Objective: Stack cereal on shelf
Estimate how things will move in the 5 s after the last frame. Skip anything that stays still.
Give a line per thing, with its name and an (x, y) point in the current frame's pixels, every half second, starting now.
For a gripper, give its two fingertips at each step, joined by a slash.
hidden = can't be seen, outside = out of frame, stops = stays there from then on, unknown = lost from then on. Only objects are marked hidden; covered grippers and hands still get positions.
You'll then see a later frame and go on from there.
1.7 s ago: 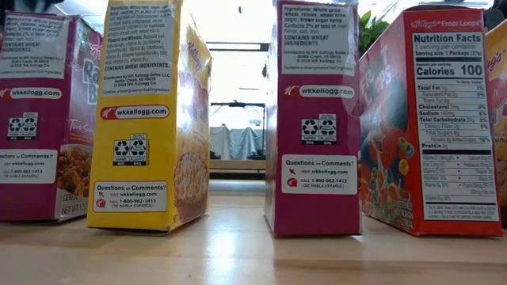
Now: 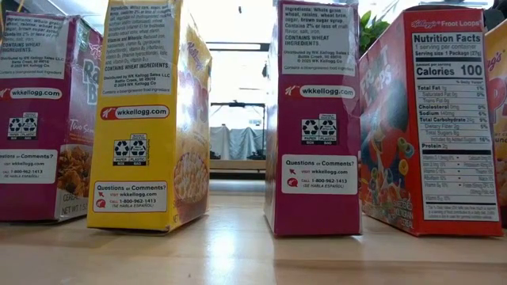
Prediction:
left gripper: outside outside outside (135, 51)/(162, 51) (135, 75)/(165, 75) (129, 88)/(160, 88) (127, 87)/(158, 87) (128, 81)/(160, 81) outside outside outside

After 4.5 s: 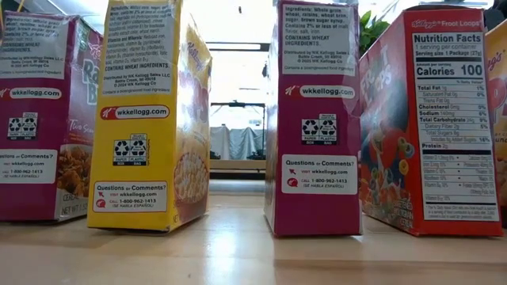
yellow Corn Pops cereal box: (499, 123) (499, 123) (499, 123) (499, 123) (499, 123) (499, 123) (500, 125) (500, 123) (500, 122) (499, 116) (497, 100)

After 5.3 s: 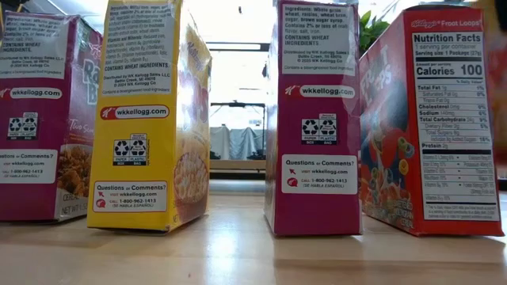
yellow Corn Pops cereal box: (494, 81) (407, 94) (321, 107) (234, 120) (227, 123) (231, 127) (223, 125) (227, 126) (224, 127) stops
right gripper: outside outside outside (231, 105)/(235, 106) (223, 107)/(227, 108) (227, 109)/(231, 110) (218, 105)/(223, 106) (222, 104)/(226, 104) (221, 95)/(226, 97) (220, 87)/(224, 91) (242, 72)/(247, 73)

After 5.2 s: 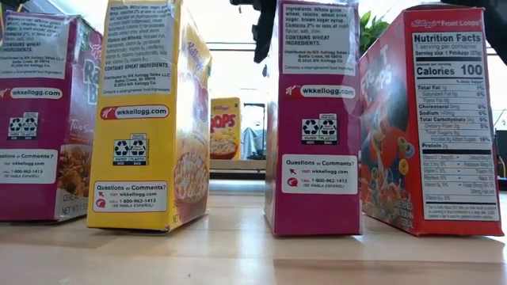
left gripper: outside outside outside outside outside (71, 24)/(119, 28) (55, 33)/(119, 40) (29, 42)/(122, 47) (22, 46)/(123, 49) (21, 50)/(123, 51) (25, 55)/(125, 54)

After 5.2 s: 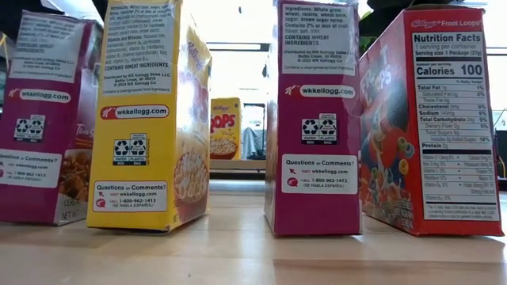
purple Raisin Bran cereal box: (53, 120) (55, 120) (44, 117) (45, 117) (43, 118) (39, 116) (37, 118) (38, 118) hidden (263, 33) (276, 112)
left gripper: (28, 57)/(127, 55) (30, 57)/(128, 55) (18, 50)/(123, 48) (20, 48)/(123, 46) (20, 62)/(115, 62) (27, 89)/(105, 93) (31, 98)/(99, 103) (28, 95)/(64, 103) outside (273, 22)/(260, 28) (284, 94)/(271, 98)

